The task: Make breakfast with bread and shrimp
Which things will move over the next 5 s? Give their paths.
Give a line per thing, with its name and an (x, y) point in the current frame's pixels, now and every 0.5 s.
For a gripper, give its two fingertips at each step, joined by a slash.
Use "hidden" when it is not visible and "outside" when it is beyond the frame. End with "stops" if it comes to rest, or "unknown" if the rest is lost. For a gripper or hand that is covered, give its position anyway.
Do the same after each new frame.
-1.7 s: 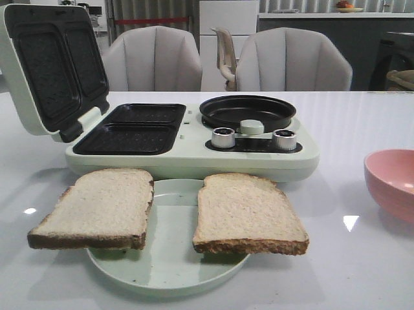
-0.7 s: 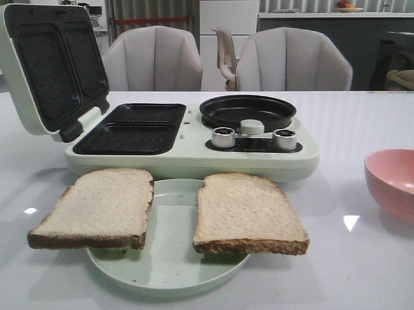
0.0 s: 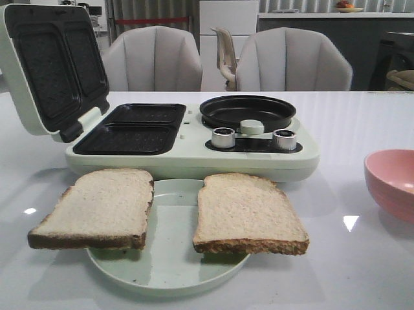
bread slice with dark crust: (97, 209) (97, 209) (97, 209) (97, 209) (97, 209) (97, 208) (99, 204) (97, 182) (99, 93) (124, 57) (142, 74)
robot's left gripper: outside outside outside outside (28, 189)/(32, 249) (86, 193)/(85, 246) (86, 204)/(86, 229) (72, 191)/(73, 208) (32, 48)/(40, 68) (87, 21)/(92, 37) (121, 51)/(125, 62)

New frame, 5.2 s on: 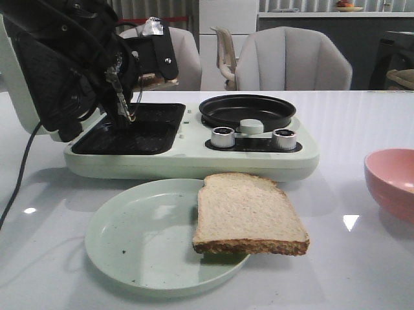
bread slice with dark crust: (145, 82) (144, 101) (139, 104) stops
robot's left gripper: (129, 58)/(132, 69) (129, 61)/(137, 85) (102, 40)/(113, 71) outside/(95, 22) (29, 30)/(63, 59) outside/(21, 65) outside outside outside outside outside
robot's right gripper: outside outside outside outside outside outside outside outside (361, 132)/(409, 167) (279, 214)/(324, 238) (252, 204)/(290, 226)

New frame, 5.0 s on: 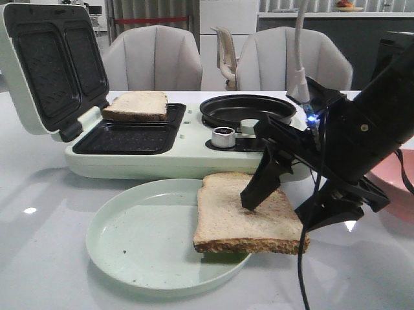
bread slice with golden crust: (248, 214) (237, 216) (208, 117) (182, 87) (159, 104) (136, 121) (127, 127) stops
robot's left gripper: outside outside outside outside outside outside outside outside outside outside/(7, 24) outside
robot's right gripper: (251, 204)/(290, 226) (258, 202)/(275, 212) (241, 81)/(256, 94) (151, 60)/(165, 71) (136, 94)/(161, 113) (171, 44)/(199, 66) outside outside outside stops

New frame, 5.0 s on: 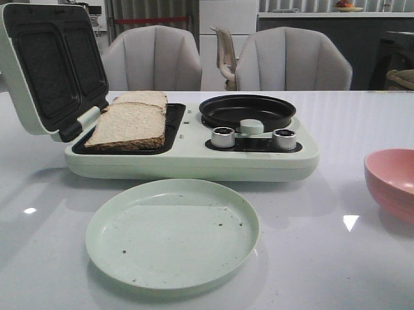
mint green sandwich maker lid: (56, 71) (58, 70) (71, 77) (103, 97) (129, 113) stops
pink bowl: (400, 185) (400, 185) (400, 185) (400, 185) (400, 185) (400, 185) (400, 185) (400, 185) (400, 185) (398, 182) (396, 177)
orange shrimp: hidden hidden hidden hidden hidden hidden hidden hidden (411, 190) (410, 186) (408, 181)
robot's left gripper: outside outside (34, 25)/(40, 23) (110, 0)/outside (149, 31)/(157, 30) (11, 17)/(19, 16) (7, 20)/(15, 20) (7, 20)/(15, 20) (3, 25)/(11, 25) (3, 25)/(11, 25) (5, 22)/(14, 22)

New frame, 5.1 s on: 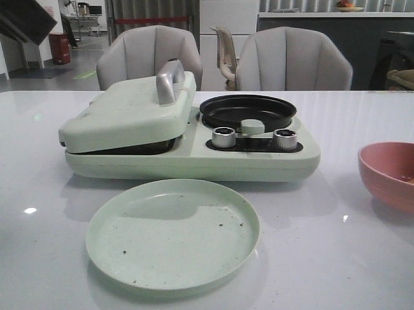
pink bowl: (395, 176) (348, 108) (300, 40) (264, 18) (262, 4) (267, 2) (267, 9) hidden (301, 3) (393, 28) (393, 85)
orange shrimp: (408, 180) (355, 120) (302, 60) (260, 62) (234, 119) (234, 120) (234, 120) (227, 112) (223, 119) stops
orange shrimp: hidden hidden (289, 32) (270, 43) (260, 20) (265, 14) (261, 32) (259, 118) stops

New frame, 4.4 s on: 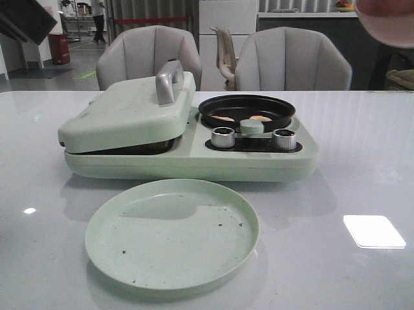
pink bowl: (393, 18) (393, 75) (394, 132) (395, 188) stops
robot's left gripper: (6, 22)/(14, 22) (6, 22)/(14, 22) (6, 22)/(14, 22) (6, 22)/(14, 22) (6, 22)/(14, 22) (6, 22)/(14, 22) (5, 22)/(14, 22) outside outside stops

